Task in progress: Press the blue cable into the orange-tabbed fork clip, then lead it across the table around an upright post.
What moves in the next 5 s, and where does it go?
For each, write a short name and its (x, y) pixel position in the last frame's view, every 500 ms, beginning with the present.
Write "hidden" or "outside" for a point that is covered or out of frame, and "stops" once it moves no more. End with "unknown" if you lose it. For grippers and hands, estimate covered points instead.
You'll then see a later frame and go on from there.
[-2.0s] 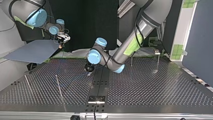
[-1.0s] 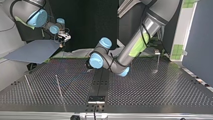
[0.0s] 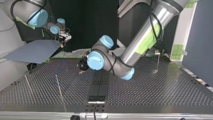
blue cable: (88, 75) (89, 74) (90, 73) (91, 73) stops
robot's left gripper: (80, 70) (77, 77) (66, 77) (63, 70) (66, 71) (75, 71) (79, 72) (79, 72) (80, 69) (81, 68) (84, 62)

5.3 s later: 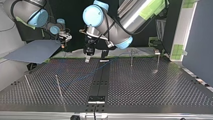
robot's left gripper: (87, 59) (92, 56) (100, 56) (104, 50) (107, 44) (111, 37) (114, 31) stops

